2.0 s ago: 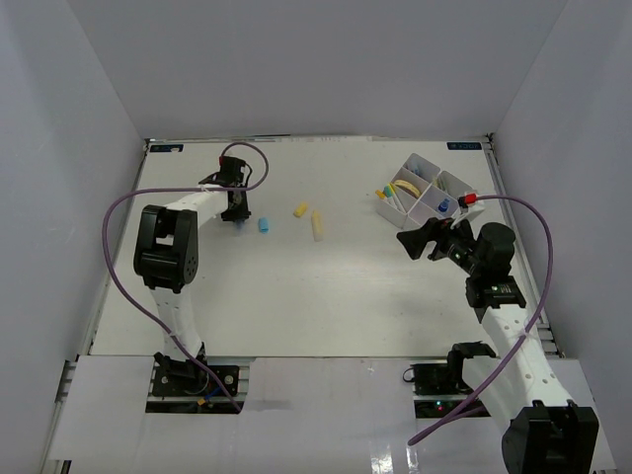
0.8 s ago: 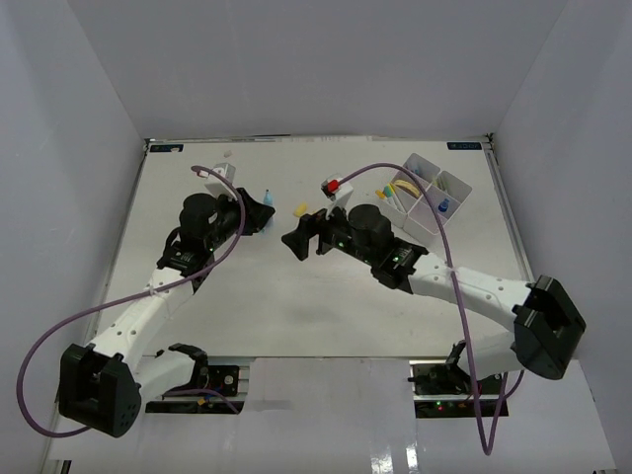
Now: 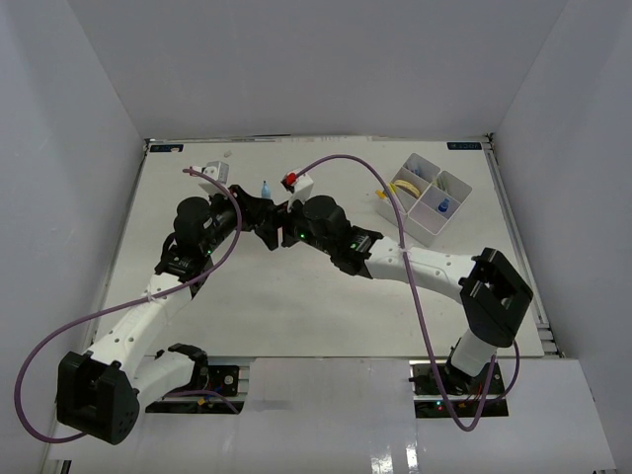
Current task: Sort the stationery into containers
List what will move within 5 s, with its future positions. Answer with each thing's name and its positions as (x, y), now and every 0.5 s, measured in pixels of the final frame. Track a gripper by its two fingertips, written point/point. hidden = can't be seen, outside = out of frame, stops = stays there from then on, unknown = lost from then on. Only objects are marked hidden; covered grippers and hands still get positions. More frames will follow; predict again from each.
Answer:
blue highlighter body: (267, 199) (267, 197) (268, 196) (271, 196) (276, 197) (276, 198) (278, 198) (281, 199) (323, 196) (369, 204) (376, 210)
robot's left gripper: (266, 201)/(272, 201) (267, 200)/(272, 200) (268, 198)/(274, 198) (271, 197)/(277, 198) (277, 200)/(282, 201) (277, 200)/(283, 201) (278, 201)/(283, 202) (281, 201)/(286, 203) (273, 211)/(296, 217) (263, 212)/(292, 208) (257, 226)/(284, 222)
robot's right gripper: (256, 228)/(275, 218) (259, 221)/(274, 214) (261, 217)/(272, 212) (264, 216)/(274, 212) (271, 214)/(279, 211) (270, 215)/(280, 210) (270, 218)/(279, 213) (274, 215)/(278, 213) (315, 209)/(319, 208) (359, 214)/(364, 213) (372, 222)/(377, 221)

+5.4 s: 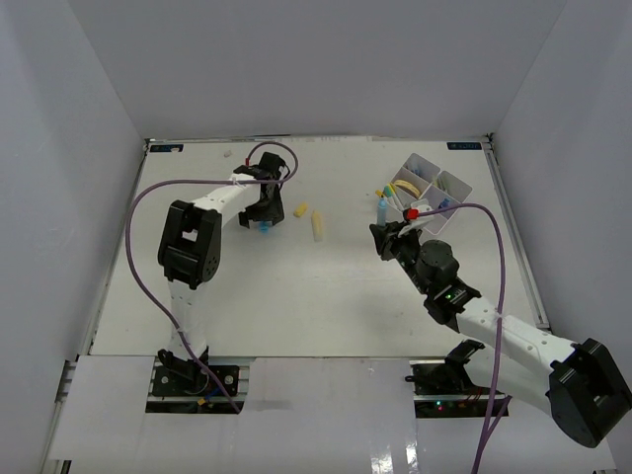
blue highlighter body: (381, 214) (375, 217) (358, 222) (319, 233) (286, 225) (278, 216) (278, 213) (278, 210) (279, 208) (281, 207) (281, 215)
blue highlighter cap: (264, 225) (264, 224) (266, 221) (266, 200) (268, 189) (271, 190) (272, 191) (274, 192) (275, 193) (277, 194) (277, 202)
robot's left gripper: (248, 226)/(272, 223) (255, 222)/(269, 220) (261, 225)/(269, 224) (259, 176)/(267, 175) (262, 178)/(269, 178) (264, 177)/(271, 177) (268, 179)/(274, 179) (270, 179)/(276, 179) (275, 180)/(281, 181) (273, 180)/(280, 182) (273, 189)/(279, 191)
robot's right gripper: (372, 224)/(376, 222) (368, 225)/(372, 223) (355, 232)/(358, 230) (307, 249)/(310, 246) (278, 243)/(281, 240) (269, 233)/(272, 230) (269, 228)/(272, 225) (271, 226)/(275, 223) (273, 224)/(276, 221) (275, 225)/(278, 222) (276, 231)/(279, 228)

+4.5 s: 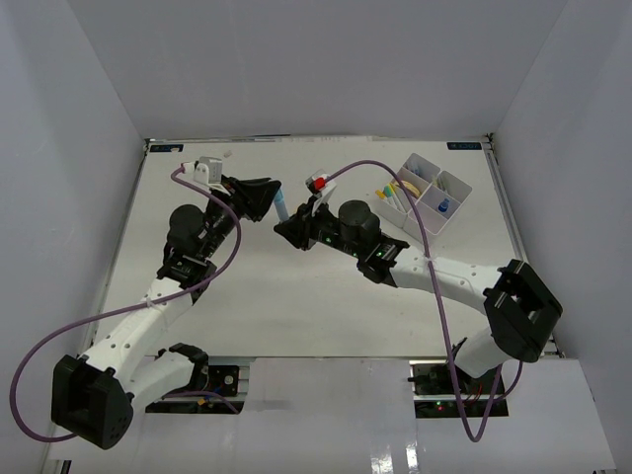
blue highlighter body: (281, 207) (281, 215) (283, 219) (285, 221) (288, 221) (290, 217) (293, 211) (297, 210) (305, 211) (313, 212) (324, 189)
blue highlighter cap: (278, 194) (277, 202) (277, 206) (280, 208) (283, 208) (286, 204) (290, 199) (293, 198) (301, 199) (310, 199) (323, 172)
robot's left gripper: (273, 180)/(280, 182) (273, 189)/(279, 191) (274, 195)/(280, 196) (277, 198)/(283, 199) (280, 198)/(286, 197) (282, 196)/(289, 196) (286, 191)/(292, 191) (292, 193)/(299, 192) (300, 186)/(307, 186) (307, 191)/(314, 192) (303, 204)/(322, 205)
robot's right gripper: (275, 225)/(278, 222) (276, 231)/(279, 228) (278, 237)/(281, 234) (281, 241)/(284, 238) (282, 238)/(285, 235) (286, 232)/(289, 230) (288, 228)/(291, 225) (292, 226)/(295, 224) (299, 222)/(302, 219) (305, 227)/(308, 224) (311, 209)/(314, 207)

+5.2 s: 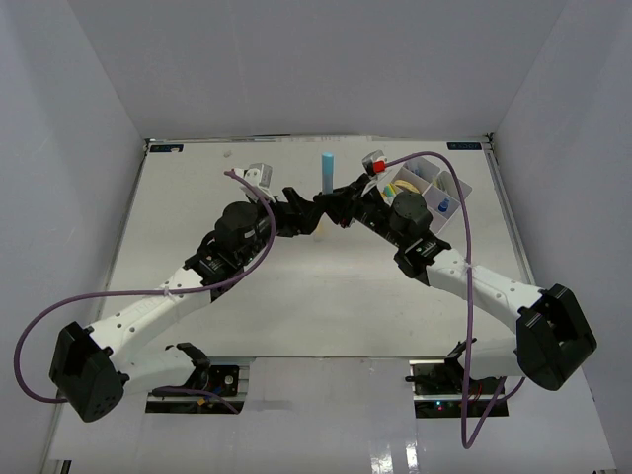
blue highlighter body: (328, 181) (329, 187) (331, 190) (329, 192) (325, 195) (322, 200) (320, 216) (318, 222) hidden hidden hidden
blue highlighter cap: (328, 162) (329, 169) (331, 172) (328, 174) (324, 177) (321, 182) (323, 204) hidden hidden hidden hidden
robot's left gripper: (299, 205)/(325, 206) (289, 194)/(314, 200) (308, 188)/(334, 196) (321, 184)/(339, 190) (330, 188)/(336, 190) (318, 191)/(325, 194) (319, 214)/(325, 220) (318, 219)/(324, 226) (310, 211)/(330, 232) (295, 207)/(324, 222) (281, 216)/(311, 226)
robot's right gripper: (314, 196)/(318, 193) (317, 201)/(320, 199) (317, 205)/(320, 202) (318, 206)/(321, 203) (318, 208)/(322, 205) (322, 225)/(338, 212) (327, 210)/(344, 197) (312, 206)/(328, 197) (319, 203)/(324, 201) (413, 190)/(420, 190) (437, 190)/(444, 191)

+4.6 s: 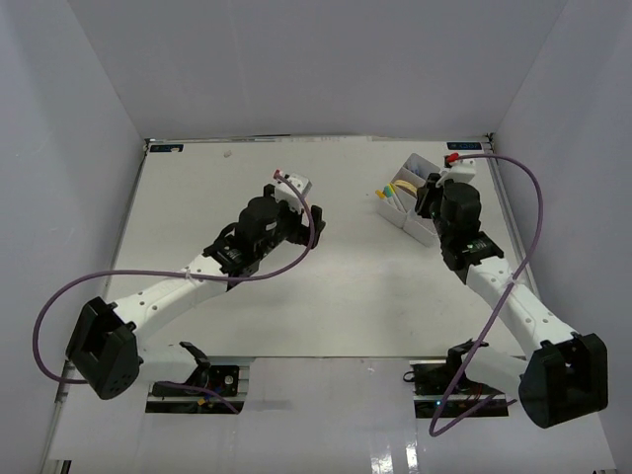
yellow highlighter body: hidden hidden hidden (317, 225) (317, 225) hidden hidden hidden (332, 226) (333, 221) (336, 220)
robot's left gripper: (294, 207)/(323, 222) (281, 216)/(311, 225) (280, 219)/(310, 227) (275, 216)/(305, 223) (248, 206)/(279, 207) (241, 205)/(272, 203) (242, 205)/(272, 202) (252, 207)/(281, 204) (291, 212)/(313, 211) (313, 224)/(333, 221) (332, 221)/(344, 220)
robot's right gripper: (419, 189)/(426, 190) (437, 190)/(443, 192) (428, 194)/(443, 197) (386, 199)/(406, 196) (320, 219)/(338, 213) (308, 230)/(325, 224) (313, 231)/(324, 228) (329, 245)/(336, 243) (330, 240)/(336, 238) (332, 233)/(338, 229) (332, 234)/(338, 231)

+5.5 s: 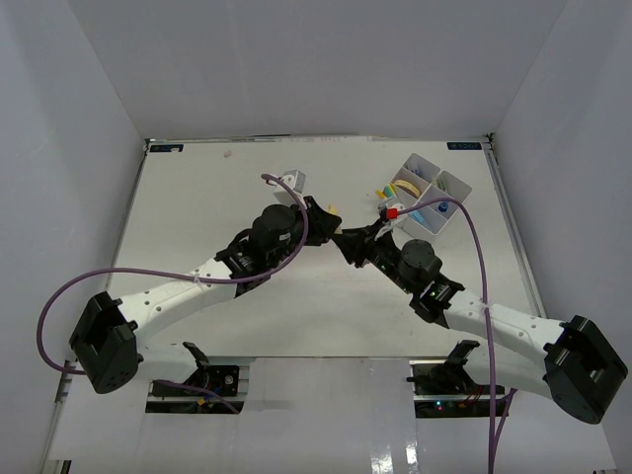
yellow highlighter body: (336, 221) (336, 222) (337, 223) (339, 224) (339, 225) (338, 225) (338, 223) (330, 221) (302, 214) (237, 196) (224, 195)
robot's left gripper: (335, 218)/(339, 218) (333, 214)/(338, 215) (336, 218)/(341, 219) (339, 222)/(344, 223) (339, 222)/(343, 223) (337, 226)/(346, 229) (337, 226)/(346, 229) (339, 225)/(342, 226) (301, 209)/(305, 209) (234, 196)/(238, 196) (232, 202)/(236, 202)
robot's right gripper: (332, 235)/(339, 231) (328, 242)/(338, 236) (327, 243)/(337, 237) (327, 244)/(339, 236) (329, 242)/(336, 237) (329, 241)/(336, 237) (327, 242)/(333, 238) (325, 241)/(331, 237) (319, 251)/(344, 235) (294, 219)/(309, 200) (286, 219)/(297, 200)

